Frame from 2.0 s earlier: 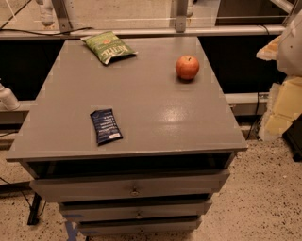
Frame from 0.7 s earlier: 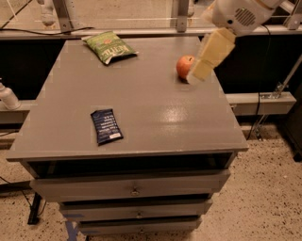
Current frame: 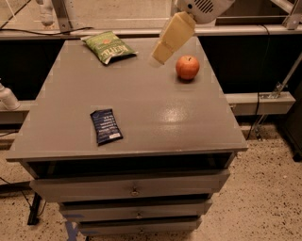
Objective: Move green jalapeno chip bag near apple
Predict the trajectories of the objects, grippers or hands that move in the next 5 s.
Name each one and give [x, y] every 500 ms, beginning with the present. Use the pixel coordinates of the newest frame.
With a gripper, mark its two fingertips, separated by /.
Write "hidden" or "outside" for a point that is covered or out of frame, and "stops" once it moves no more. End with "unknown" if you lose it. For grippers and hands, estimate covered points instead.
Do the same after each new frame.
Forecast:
green jalapeno chip bag: [109, 47] [109, 47] [109, 47] [109, 47] [109, 47] [109, 47] [109, 47] [108, 47] [107, 46] [99, 48] [96, 49]
robot gripper: [154, 63]/[168, 23] [145, 62]/[158, 24] [113, 58]/[126, 29] [92, 53]/[105, 30] [81, 51]/[94, 31] [82, 53]/[96, 33] [85, 58]/[98, 38] [90, 64]/[101, 43] [94, 65]/[104, 45] [97, 61]/[102, 47] [101, 56]/[102, 51]

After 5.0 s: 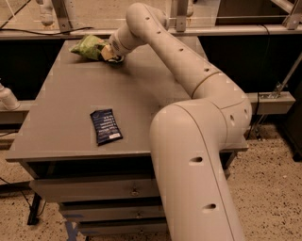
green jalapeno chip bag: [96, 49] [92, 47] [79, 32] [67, 19] [65, 21] [84, 35] [99, 49] [117, 58] [136, 67] [157, 74] [173, 81]
robot gripper: [101, 56]/[102, 51] [98, 52]/[99, 47] [87, 38]/[88, 33] [76, 26]/[78, 20] [75, 27]/[76, 21] [93, 40]/[94, 34] [109, 53]/[110, 47] [126, 62]/[128, 56] [145, 71]/[147, 64] [165, 77]/[166, 71] [182, 83]/[183, 77]

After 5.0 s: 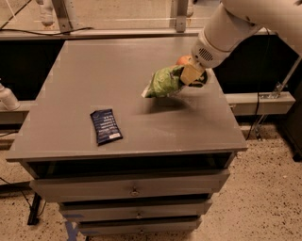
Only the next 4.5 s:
green jalapeno chip bag: [173, 81] [185, 86] [193, 87] [195, 85] [197, 83] [195, 82] [193, 83] [195, 88] stops
robot gripper: [182, 83]/[183, 77] [194, 88]/[194, 81] [200, 89]/[201, 82] [203, 88]/[204, 81] [206, 86]/[206, 80] [203, 85]/[204, 76] [201, 87]/[203, 72] [199, 88]/[203, 62] [200, 86]/[204, 57] [200, 69]/[207, 45]

